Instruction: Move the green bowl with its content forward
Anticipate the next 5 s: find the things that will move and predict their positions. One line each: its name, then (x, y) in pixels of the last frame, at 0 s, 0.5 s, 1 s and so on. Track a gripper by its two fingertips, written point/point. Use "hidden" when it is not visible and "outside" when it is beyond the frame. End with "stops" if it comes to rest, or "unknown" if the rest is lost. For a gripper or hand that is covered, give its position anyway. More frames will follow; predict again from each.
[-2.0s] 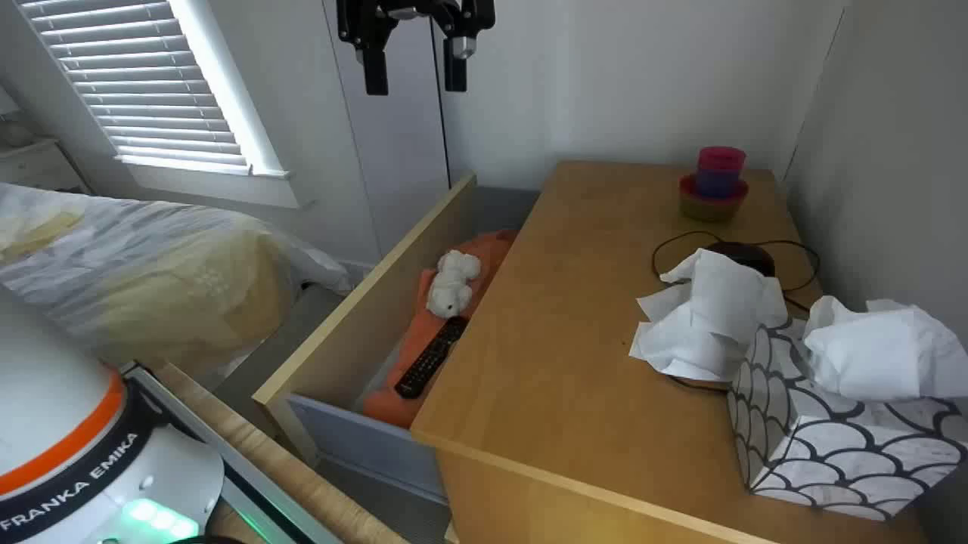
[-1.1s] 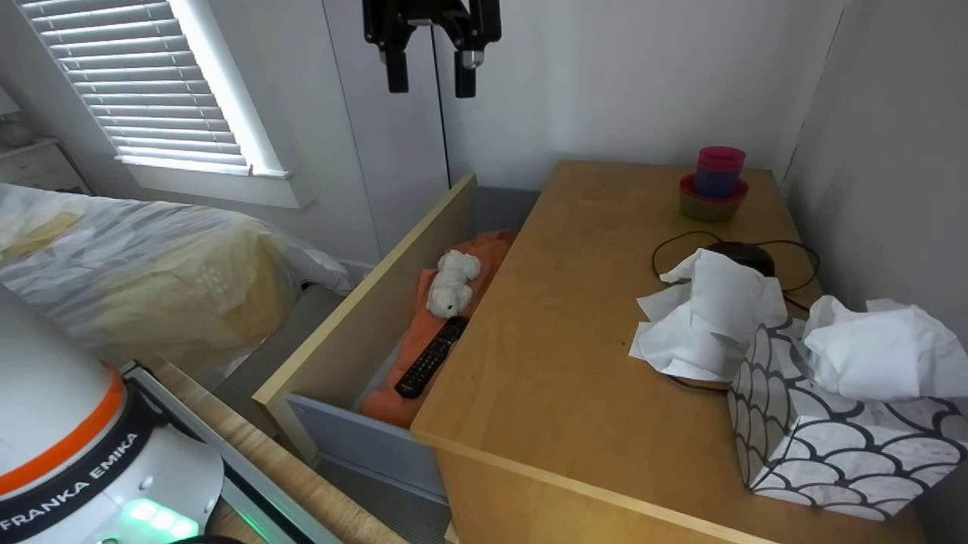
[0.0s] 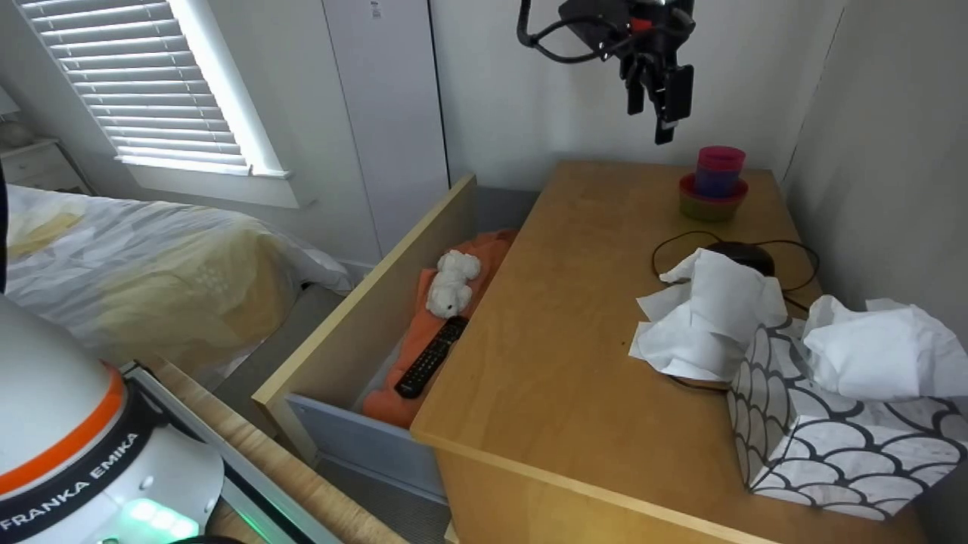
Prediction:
green bowl holding pink bowl and stacked cups: (714, 186) (714, 186) (714, 186) (714, 186) (714, 186) (714, 186) (715, 186) (715, 186) (704, 182) (687, 174) (666, 146)
gripper: (663, 142)/(635, 116) (671, 151)/(653, 122) (678, 159)/(660, 130) (689, 195)/(672, 165) (701, 211)/(689, 180) (708, 218)/(699, 187) (715, 219)/(705, 189) (716, 222)/(711, 205) (707, 210)/(706, 208) (695, 205)/(694, 203) (681, 168)/(679, 166)

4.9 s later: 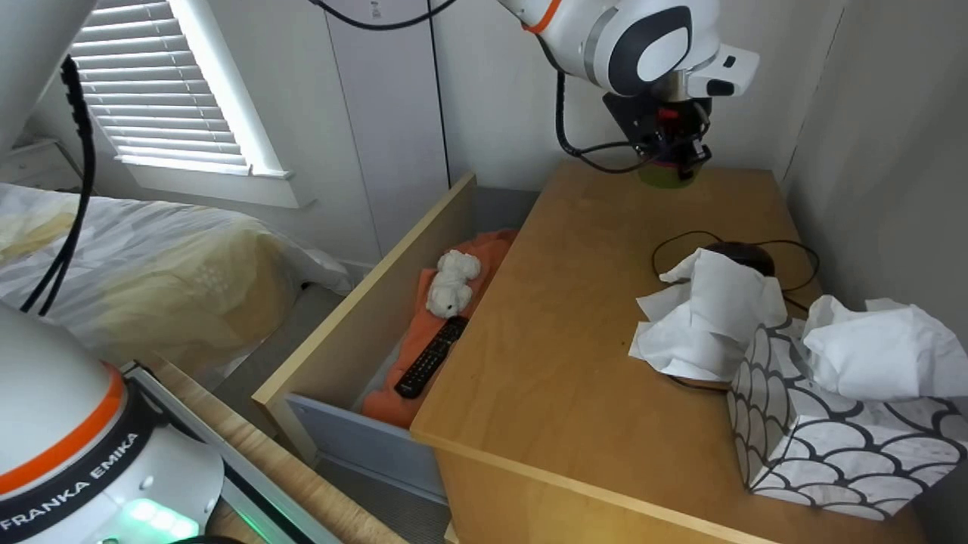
green bowl holding pink bowl and stacked cups: (669, 148) (659, 140) (625, 175) (604, 185) (590, 200) (565, 239) (545, 266) (529, 285) stops
gripper: (685, 178)/(683, 176) (685, 168)/(683, 166) (668, 209)/(664, 207) (636, 215)/(632, 212) (628, 225)/(625, 223) (601, 269)/(597, 267) (574, 300)/(570, 298) (575, 311)/(551, 302) (614, 287)/(554, 271) (641, 268)/(572, 252) (603, 234)/(539, 214)

